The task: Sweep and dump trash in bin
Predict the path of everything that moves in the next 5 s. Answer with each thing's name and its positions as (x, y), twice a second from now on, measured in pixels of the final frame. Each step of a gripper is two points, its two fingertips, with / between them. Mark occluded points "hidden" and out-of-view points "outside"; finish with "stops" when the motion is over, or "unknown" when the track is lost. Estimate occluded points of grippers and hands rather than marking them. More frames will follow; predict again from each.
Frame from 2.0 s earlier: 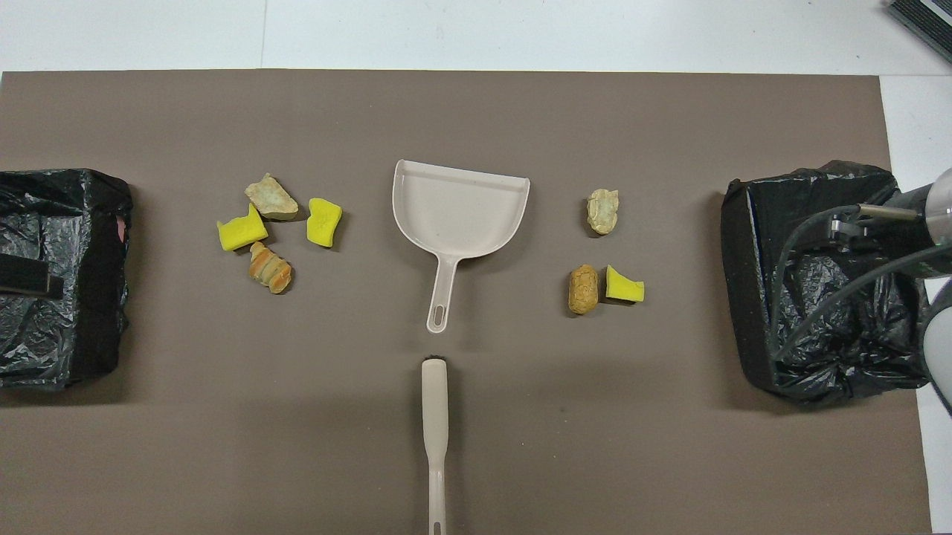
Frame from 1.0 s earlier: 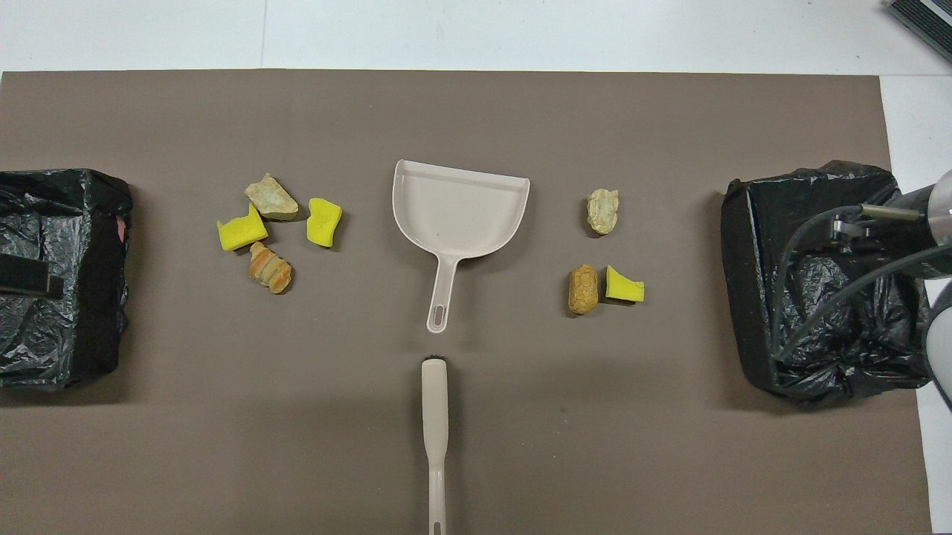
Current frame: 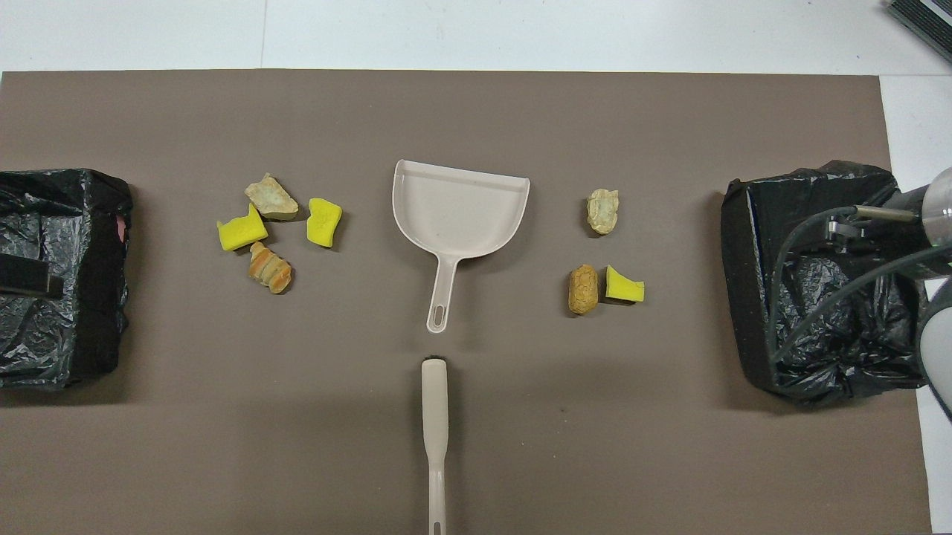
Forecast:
beige dustpan: (460, 226) (460, 226) (460, 226) (460, 226) (460, 226) (460, 226) (469, 223) (476, 213) (475, 205) (470, 211) (484, 217)
robot's left gripper: (51, 288)/outside (51, 288)/outside (51, 288)/outside (53, 288)/outside (57, 289)/outside (60, 287)/outside (71, 288)/outside (147, 314)/(67, 316) (249, 358)/(174, 356) (394, 413)/(325, 413) (449, 462)/(389, 461)
robot's right gripper: (862, 265)/(780, 253) (745, 256)/(668, 245) (589, 257)/(523, 243) (499, 270)/(443, 252) (467, 289)/(418, 270) (466, 294)/(425, 277) (459, 285)/(442, 278) (477, 258)/(457, 256) (508, 239)/(489, 245) (518, 236)/(505, 251) (555, 207)/(552, 225)

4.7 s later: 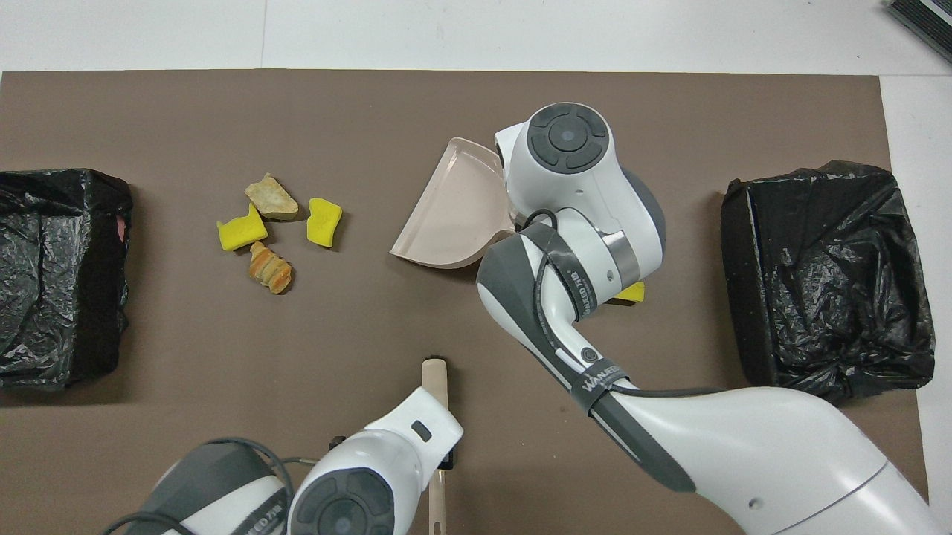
beige dustpan: (469, 214) (494, 218) (479, 229) (468, 230) (451, 230) (440, 235) (439, 248) stops
beige hand brush: (434, 447) (434, 447) (434, 447) (427, 445) (373, 421) (240, 357) (160, 263) (207, 245) (267, 249) (346, 267) (357, 271)
yellow sponge piece: (241, 230) (241, 230) (241, 230) (241, 230) (241, 230) (241, 230) (241, 230) (252, 225) (305, 207) (369, 216) (403, 221)
yellow sponge piece: (323, 221) (323, 221) (323, 221) (323, 221) (323, 221) (323, 221) (323, 221) (323, 221) (336, 222) (397, 228) (420, 237)
bread wedge with striped crust: (271, 196) (271, 196) (271, 196) (271, 196) (271, 196) (271, 196) (271, 196) (276, 195) (305, 171) (335, 169) (335, 169)
orange striped croissant piece: (269, 267) (269, 267) (269, 267) (269, 267) (269, 267) (269, 267) (269, 267) (270, 268) (281, 277) (286, 279) hidden
robot's left gripper: (431, 439)/(366, 438) (450, 464)/(391, 463) (465, 480)/(407, 479) (440, 480)/(424, 480) (399, 454)/(382, 454) (230, 386)/(211, 389) (165, 289)/(148, 292) (212, 271)/(197, 272) (273, 275)/(259, 275) (347, 293)/(333, 292) (356, 302)/(341, 300)
robot's right gripper: (533, 224)/(524, 241) (557, 206)/(556, 224) (545, 214)/(545, 232) (542, 221)/(541, 239) (522, 229)/(519, 246) (510, 234)/(508, 252) (511, 237)/(511, 255) (517, 232)/(517, 251) stops

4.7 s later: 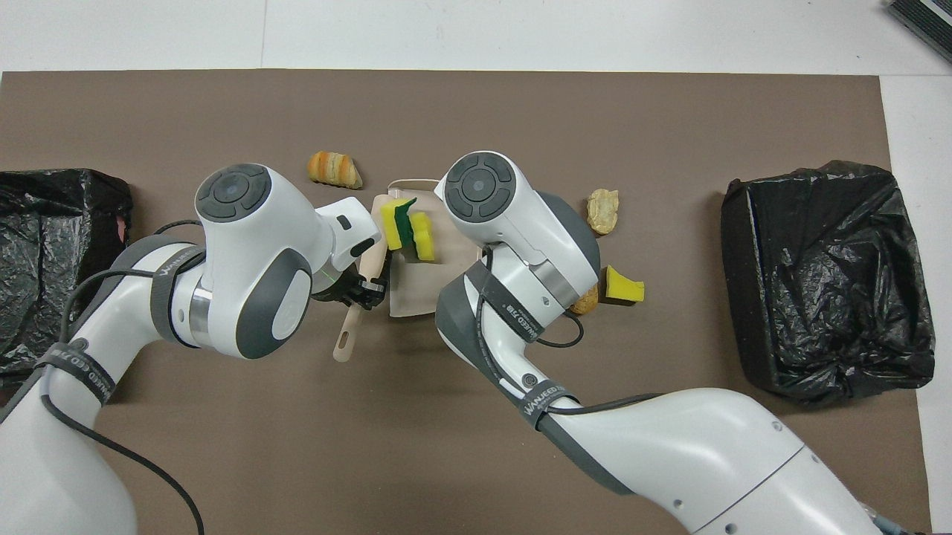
beige hand brush: (369, 275) (350, 269) (279, 221) (262, 198) (294, 221) (323, 268) (291, 297) (226, 319) (280, 314) (335, 297) (353, 274)
yellow sponge piece: (396, 223) (407, 220) (410, 219) (411, 218) (411, 218) (412, 218) (415, 218) (416, 217) (415, 217) (421, 220) (435, 226)
yellow sponge piece: (421, 235) (419, 238) (419, 237) (419, 236) (419, 236) (419, 236) (419, 236) (419, 236) (419, 236) (429, 243) (444, 255)
bread wedge with striped crust: (335, 169) (335, 169) (335, 169) (335, 170) (352, 177) (365, 193) (358, 203) (359, 204) (359, 204) (362, 202) (366, 199)
orange striped croissant piece: hidden hidden (286, 279) (286, 279) (286, 279) hidden hidden (286, 279) (309, 264) (364, 248) (424, 237)
robot's left gripper: (368, 301)/(354, 299) (350, 298)/(334, 296) (247, 246)/(231, 243) (248, 219)/(234, 213) (292, 244)/(278, 237) (308, 303)/(294, 297) (294, 327)/(278, 321) (230, 339)/(212, 345) (289, 341)/(274, 348) (364, 309)/(350, 313) (359, 306)/(344, 305)

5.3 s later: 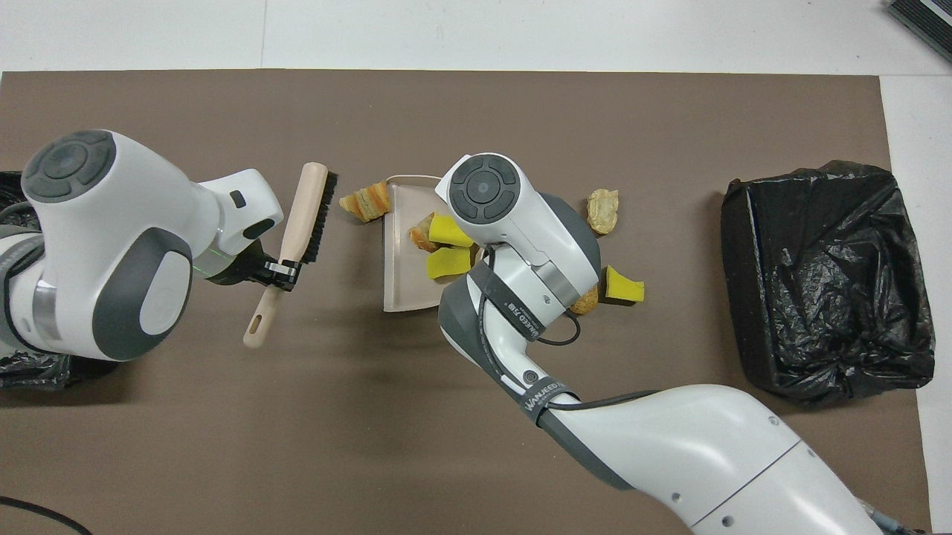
beige dustpan: (439, 245) (439, 245) (439, 245) (439, 245) (440, 244) (453, 232) (510, 205) (638, 193) (796, 227) (891, 269) (896, 269)
beige hand brush: (295, 250) (287, 213) (328, 250) (373, 291) (352, 287) (308, 296) (310, 339) (381, 384) (404, 404) (407, 405) (415, 411)
yellow sponge piece: (451, 230) (451, 230) (451, 230) (441, 222) (410, 196) (424, 186) (480, 158) (602, 143) (756, 173) (844, 218) (824, 224)
yellow sponge piece: (449, 263) (449, 263) (449, 263) (458, 260) (457, 267) (470, 260) (529, 239) (659, 232) (819, 265) (911, 300) (887, 297)
bread wedge with striped crust: (367, 201) (367, 201) (383, 209) (431, 245) (437, 245) (450, 234) (507, 209) (631, 199) (787, 230) (876, 269) (848, 270)
orange striped croissant piece: (428, 233) (428, 233) (428, 233) (453, 239) (459, 233) (474, 222) (535, 194) (664, 180) (822, 210) (912, 246) (881, 245)
robot's left gripper: (291, 283)/(275, 280) (279, 242)/(265, 238) (322, 278)/(309, 272) (372, 319)/(358, 315) (358, 311)/(343, 307) (290, 322)/(272, 321) (305, 373)/(287, 373) (402, 413)/(385, 414) (415, 430)/(399, 431) (421, 427)/(398, 429) (423, 406)/(366, 416)
robot's right gripper: (513, 228)/(513, 247) (513, 228)/(514, 247) (512, 228)/(513, 247) (512, 228)/(513, 247) (513, 228)/(514, 247) (522, 224)/(522, 242) (586, 191)/(586, 211) (733, 174)/(734, 196) (912, 213)/(914, 237) outside outside

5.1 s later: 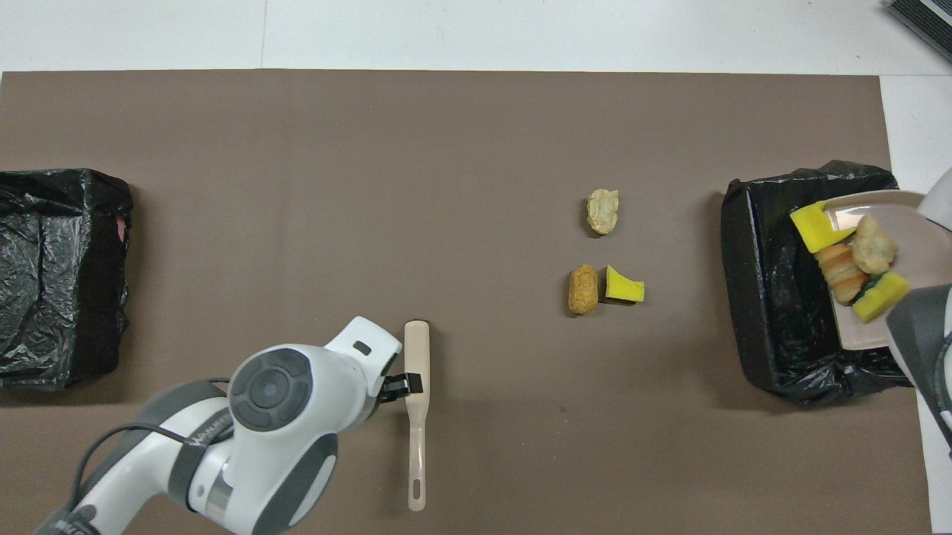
beige dustpan: (897, 269) (884, 266) (892, 260) (846, 218) (745, 156) (603, 107) (497, 139) (438, 172) (416, 191) stops
yellow sponge piece: (818, 226) (795, 237) (802, 239) hidden hidden (806, 241) stops
yellow sponge piece: (881, 296) (821, 315) (821, 317) hidden hidden (831, 321) stops
bread wedge with striped crust: (840, 270) (782, 287) (781, 287) hidden hidden (781, 287) stops
orange striped croissant piece: (873, 245) (804, 279) (817, 284) hidden hidden (829, 293) stops
robot's left gripper: (404, 385)/(348, 397) (299, 334)/(244, 345) (183, 290)/(120, 297) (99, 257)/(19, 263) (76, 256)/outside (77, 258)/outside (79, 260)/outside (79, 260)/outside (80, 260)/outside (80, 260)/outside (94, 221)/(14, 230)
robot's right gripper: outside outside outside outside (845, 164)/(832, 187) (655, 176)/(634, 186) (508, 209)/(488, 210) (441, 245)/(422, 244) (425, 258)/(406, 257) (448, 242)/(393, 237) (457, 310)/(391, 307)

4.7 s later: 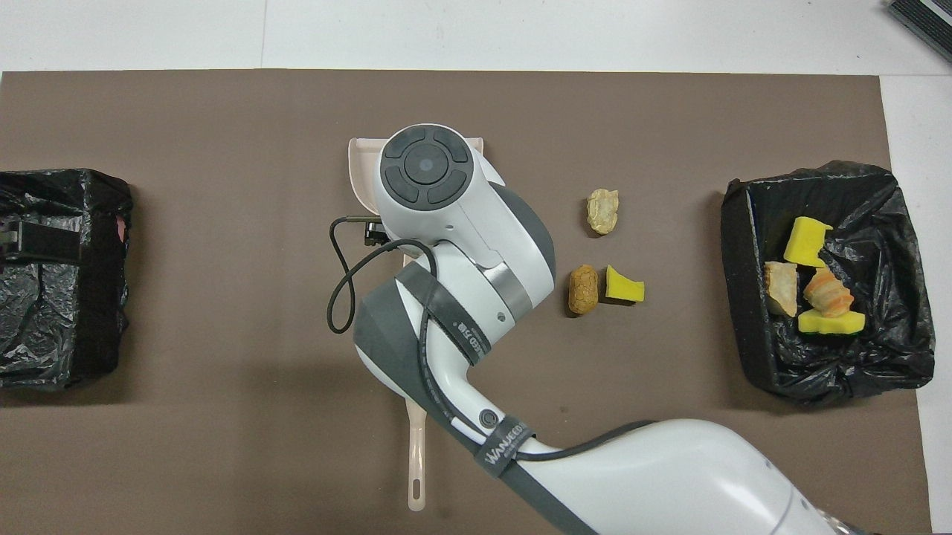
beige dustpan: (416, 196) (416, 196) (416, 196) (416, 196) (416, 196) (415, 192) (393, 170) (365, 179) (365, 237) (380, 279) (390, 295)
beige hand brush: (416, 413) (416, 413) (416, 413) (417, 413) (421, 411) (458, 404) (542, 386) (626, 362) (664, 345) (660, 325) (633, 297)
small yellow sponge wedge: (623, 287) (623, 287) (623, 287) (623, 287) (623, 287) (623, 287) (623, 287) (623, 287) (623, 287) (623, 286) (601, 276)
robot's left gripper: (82, 255)/outside (120, 190)/(44, 203) (285, 173)/(220, 183) (414, 206)/(357, 210) (449, 258)/(395, 255) (430, 262)/(399, 261) (381, 236)/(363, 229) (284, 235)/(270, 220) (274, 288)/(267, 270) (296, 323)/(290, 304) (303, 332)/(298, 313)
robot's right gripper: (457, 249)/(396, 244) (450, 369)/(385, 368) (448, 465)/(389, 469) (443, 464)/(398, 467) (428, 461)/(412, 461) (449, 453)/(433, 451) (540, 446)/(523, 440) (621, 420)/(604, 413) (669, 395)/(652, 389) (667, 371)/(651, 367) (639, 336)/(624, 332)

